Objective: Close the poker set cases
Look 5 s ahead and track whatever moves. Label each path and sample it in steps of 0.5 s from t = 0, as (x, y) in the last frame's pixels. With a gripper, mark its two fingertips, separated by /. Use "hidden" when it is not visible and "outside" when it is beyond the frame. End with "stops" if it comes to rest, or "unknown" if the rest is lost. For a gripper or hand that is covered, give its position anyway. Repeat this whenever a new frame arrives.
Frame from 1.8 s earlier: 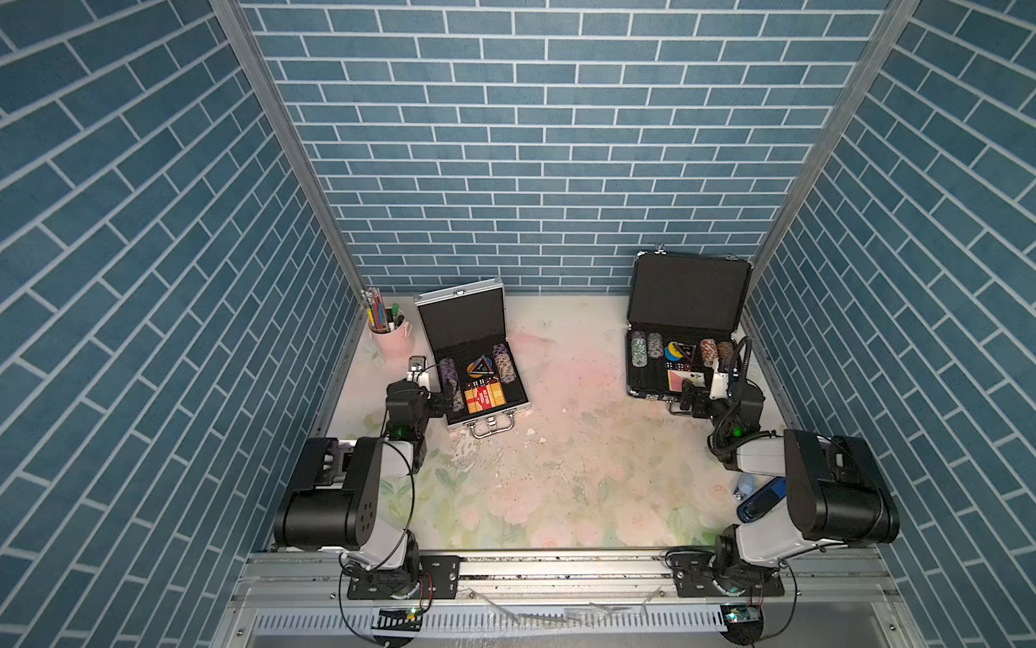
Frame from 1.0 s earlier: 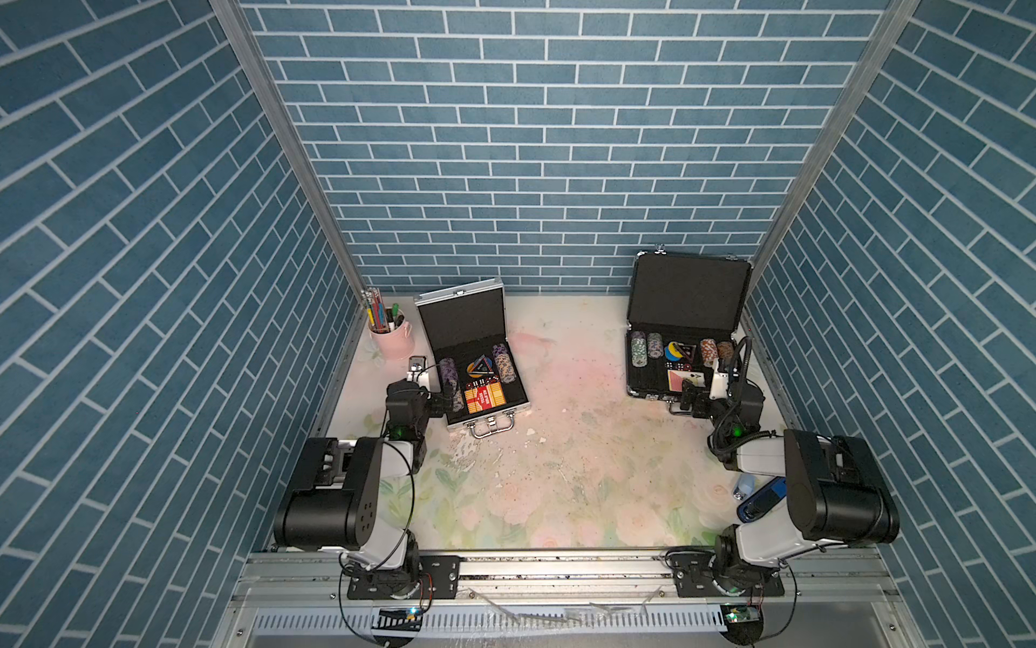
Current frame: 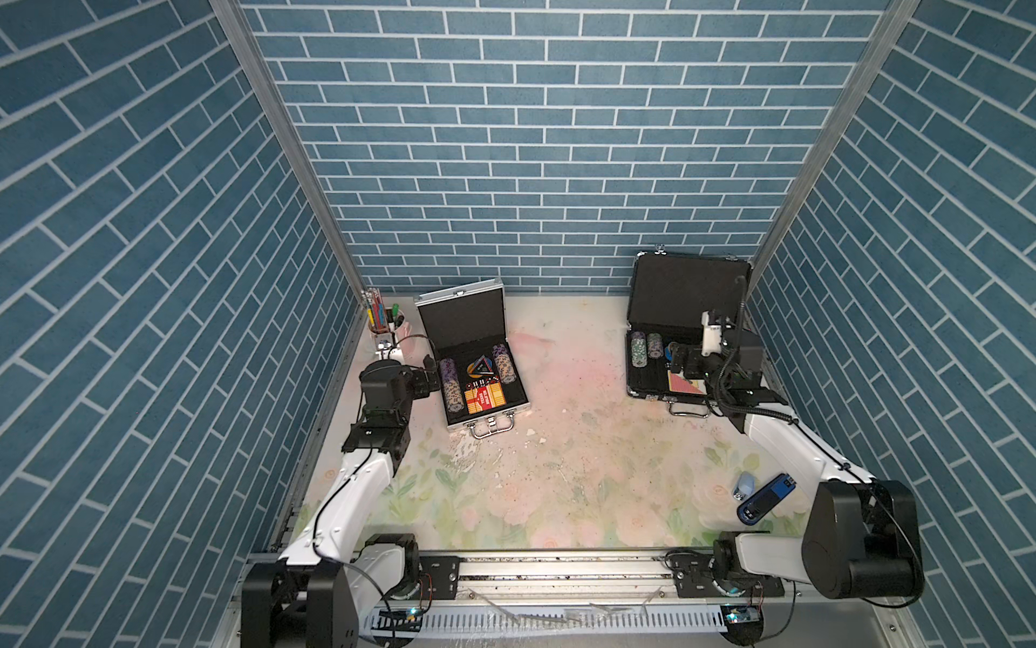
small silver poker case: (473, 356) (473, 356) (473, 356) (473, 354) (473, 353) (473, 353) (494, 366) (531, 387) (559, 406) (570, 418) (571, 422)
robot's left gripper: (385, 365)/(428, 357) (405, 429)/(441, 415) (423, 434)/(451, 421) (427, 425)/(450, 415) (428, 424)/(451, 415) (434, 422)/(450, 415) (450, 428)/(462, 423) (487, 444)/(499, 441) (515, 462)/(525, 461) (516, 476)/(529, 475) (499, 480)/(523, 478)
robot's right gripper: (672, 345)/(711, 346) (567, 369)/(597, 365) (526, 386)/(550, 383) (517, 392)/(536, 390) (515, 393)/(531, 392) (521, 393)/(528, 392) (536, 405)/(540, 405) (576, 437)/(579, 437) (604, 463)/(607, 463) (610, 471)/(617, 472) (624, 463)/(643, 466)

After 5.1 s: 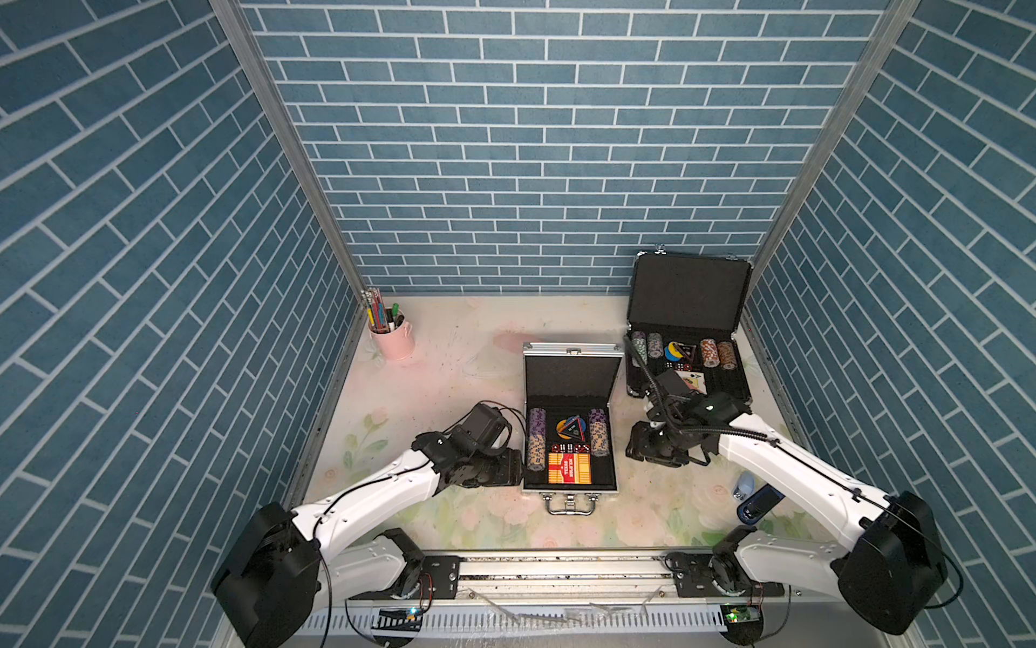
small silver poker case: (571, 423) (571, 423) (571, 423) (571, 426) (571, 431) (571, 438) (571, 446) (563, 446) (547, 440) (543, 439) (532, 433)
robot's left gripper: (497, 474)/(525, 472) (484, 442)/(515, 436) (481, 428)/(509, 419) (479, 429)/(507, 420) (474, 429)/(503, 419) (470, 434)/(501, 423) (495, 462)/(527, 457) (512, 471)/(543, 468) stops
robot's right gripper: (628, 452)/(648, 457) (645, 373)/(669, 383) (625, 315)/(638, 324) (606, 330)/(615, 337) (606, 361)/(615, 367) (608, 401)/(620, 407) (606, 424)/(622, 432) (592, 419)/(605, 425) (565, 404)/(579, 408) (595, 453)/(616, 459) (577, 444)/(596, 451)

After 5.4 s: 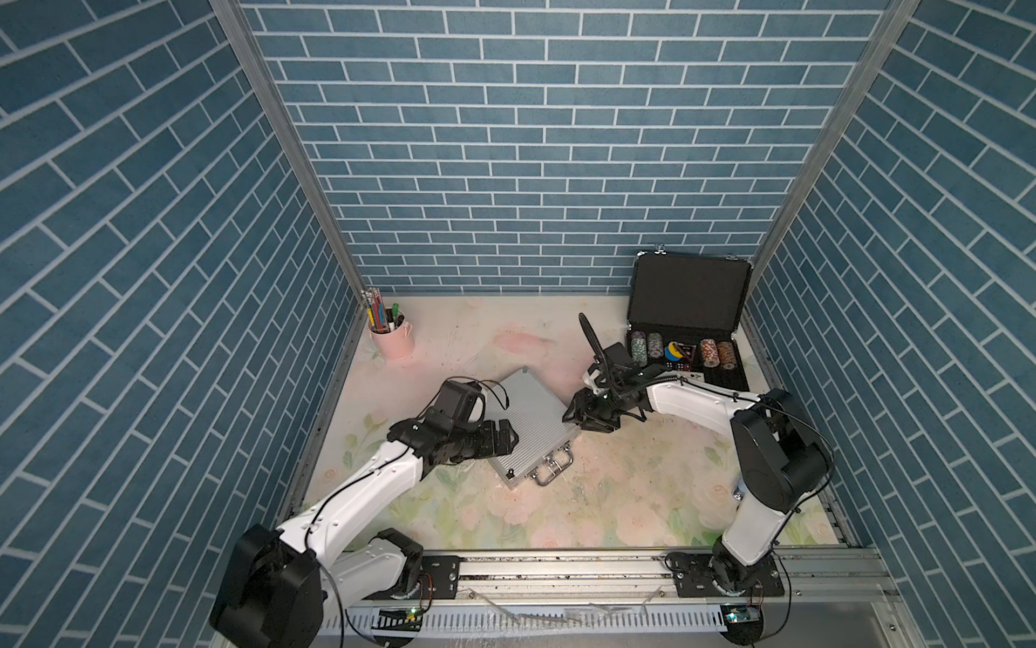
robot's left gripper: (482, 445)/(517, 439) (470, 394)/(506, 393) (476, 402)/(509, 403) (475, 428)/(508, 427) (479, 431)/(511, 430) (479, 433)/(512, 431) (481, 434)/(512, 432) (482, 437)/(513, 435) (482, 438)/(513, 436) (482, 439)/(513, 437) (480, 448)/(511, 445)
robot's right gripper: (564, 419)/(581, 426) (559, 408)/(575, 414) (567, 425)/(585, 431) (560, 414)/(576, 421) (581, 452)/(592, 458) (575, 452)/(581, 457) (580, 459)/(589, 466) (580, 460)/(589, 467) (578, 458)/(587, 465) (574, 450)/(582, 457) (593, 463)/(600, 467)

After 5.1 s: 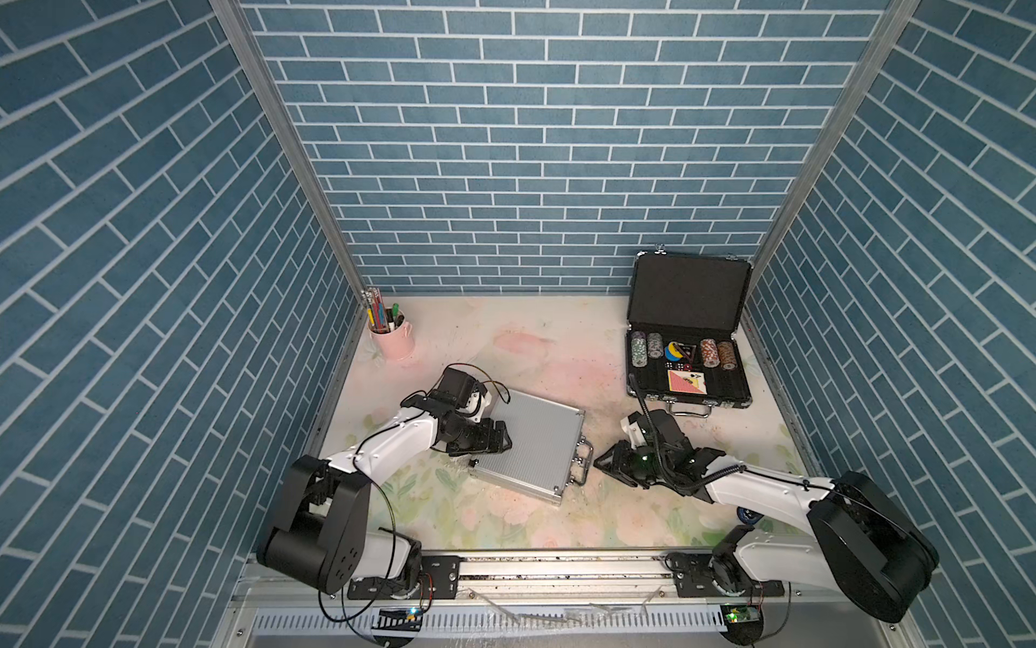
robot's right gripper: (594, 463)/(602, 468) (584, 456)/(591, 460) (583, 455)/(590, 460) (584, 461)/(591, 466) (583, 461)/(590, 466) (582, 455)/(589, 460) (584, 461)/(591, 465) (584, 460)/(591, 465) (583, 458)/(589, 463) (584, 455)/(590, 460) (571, 444)/(576, 448)

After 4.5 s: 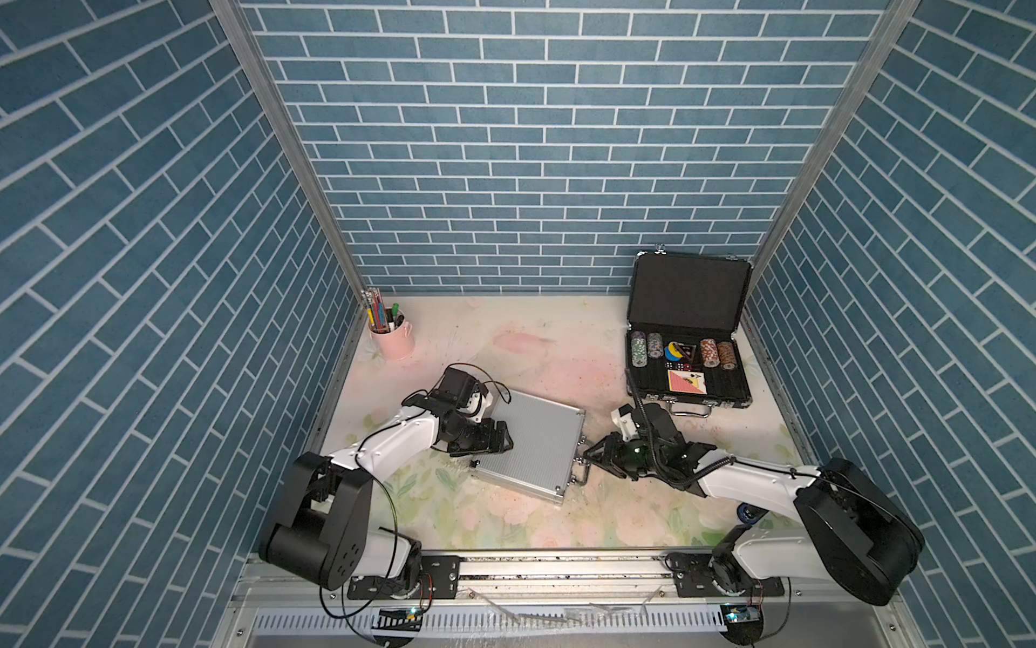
robot's left gripper: (481, 450)/(512, 447) (482, 450)/(513, 448) (482, 451)/(513, 448) (482, 451)/(513, 448) (482, 451)/(513, 448) (482, 451)/(513, 449) (470, 446)/(509, 444) (477, 488)/(518, 486) (489, 478)/(529, 472) (487, 449)/(525, 441) (481, 414)/(519, 411)
robot's right gripper: (583, 455)/(589, 459) (572, 444)/(577, 448) (588, 458)/(591, 459) (587, 461)/(589, 462) (585, 460)/(587, 462) (578, 461)/(580, 463) (593, 437)/(604, 441) (579, 390)/(599, 394) (555, 400)/(572, 403) (561, 413)/(578, 415) (548, 432)/(566, 437)

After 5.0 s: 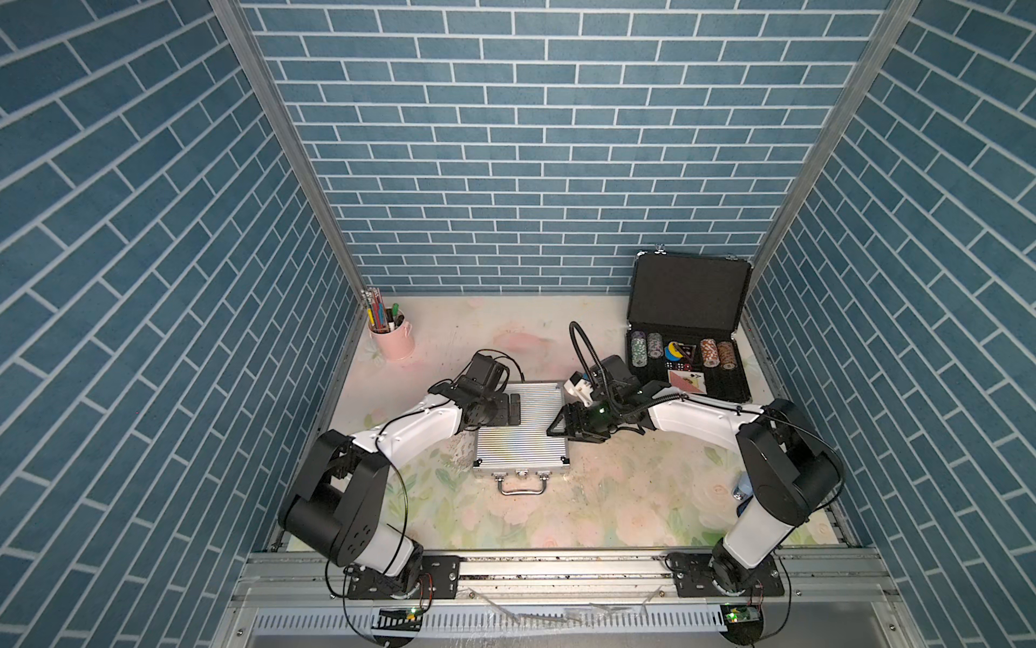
small silver poker case: (523, 431) (523, 431) (484, 423) (446, 417) (407, 412) stops
robot's left gripper: (480, 414)/(518, 412) (451, 417)/(490, 412) (430, 401)/(470, 390) (412, 400)/(451, 385) (409, 404)/(448, 390) (421, 411)/(459, 398) (463, 409)/(500, 401) (485, 407)/(519, 401) (494, 409)/(527, 403) stops
robot's right gripper: (547, 433)/(566, 438) (548, 434)/(566, 439) (510, 425)/(528, 428) (454, 416)/(472, 419) (428, 407)/(445, 411) (502, 395)/(521, 400) (629, 376)/(653, 381) (724, 367)/(748, 378) (738, 370)/(754, 380) (735, 381)/(746, 387) (736, 385)/(741, 388)

